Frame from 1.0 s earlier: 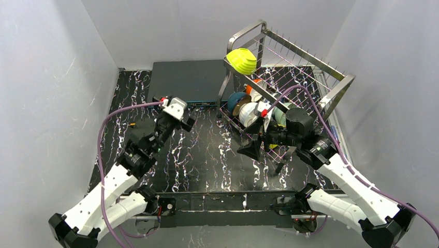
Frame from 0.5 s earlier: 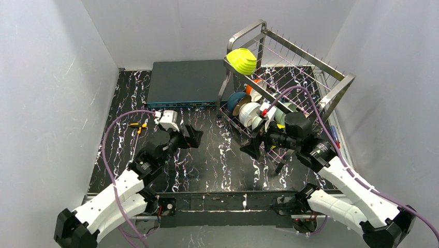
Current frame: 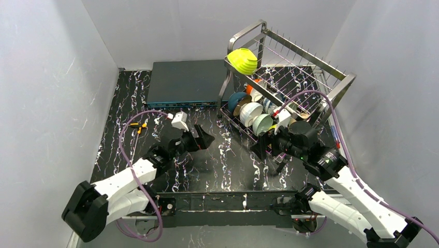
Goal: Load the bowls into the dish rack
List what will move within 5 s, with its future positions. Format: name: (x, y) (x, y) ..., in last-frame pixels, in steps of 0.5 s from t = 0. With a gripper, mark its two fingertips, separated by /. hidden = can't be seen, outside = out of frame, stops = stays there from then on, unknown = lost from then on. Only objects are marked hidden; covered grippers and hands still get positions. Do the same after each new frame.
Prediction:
two-tier metal dish rack: (283, 93) (288, 91) (288, 91) (295, 87) (301, 82) (301, 82) (301, 82) (306, 81) stops
lime green ribbed bowl: (242, 61) (247, 61) (247, 61) (255, 56) (262, 51) (262, 51) (262, 51) (270, 50) (276, 48) (274, 49) (272, 48)
dark blue bowl: (237, 103) (241, 103) (241, 103) (247, 98) (253, 93) (253, 93) (253, 93) (256, 94) stops
orange bowl: (255, 88) (257, 87) (257, 87) (263, 84) (269, 81) (269, 81) (269, 81) (271, 79) stops
white bowl: (250, 114) (254, 113) (254, 113) (260, 109) (266, 104) (266, 104) (266, 104) (270, 104) (272, 104) stops
pale green bowl: (263, 125) (267, 123) (268, 123) (273, 118) (278, 114) (278, 114) (278, 114) (282, 114) (285, 114) stops
blue patterned white bowl: (272, 103) (275, 102) (275, 102) (281, 98) (286, 94) (286, 94) (286, 94) (289, 92) (291, 92) stops
pale green bowl: (285, 113) (288, 112) (288, 112) (293, 108) (298, 103) (298, 103) (298, 103) (302, 101) (304, 101) (304, 100) (304, 97)
yellow bowl: (279, 136) hidden hidden hidden (294, 123) (294, 123) (294, 123) (298, 122) (300, 121) (300, 120) (301, 117)
tan bowl: (301, 122) (305, 120) (305, 120) (309, 117) (313, 114) (313, 114) (313, 114) (318, 112) (321, 110) (321, 109) (321, 106)
robot's left gripper: (198, 139)/(214, 137) (223, 135)/(235, 133) (245, 131)/(255, 129) (255, 132)/(263, 129) (259, 125)/(269, 123) (219, 118)/(232, 120) (172, 114)/(191, 116) (155, 128)/(174, 125) (149, 134)/(169, 132) (153, 129)/(172, 130) (152, 128)/(171, 128)
robot's right gripper: (251, 146)/(267, 137) (261, 141)/(279, 135) (258, 138)/(276, 131) (253, 134)/(270, 126) (247, 139)/(261, 129) (251, 143)/(267, 138) (265, 135)/(284, 132) (280, 134)/(300, 134) (285, 132)/(304, 133) (280, 129)/(299, 128) (279, 125)/(298, 123)

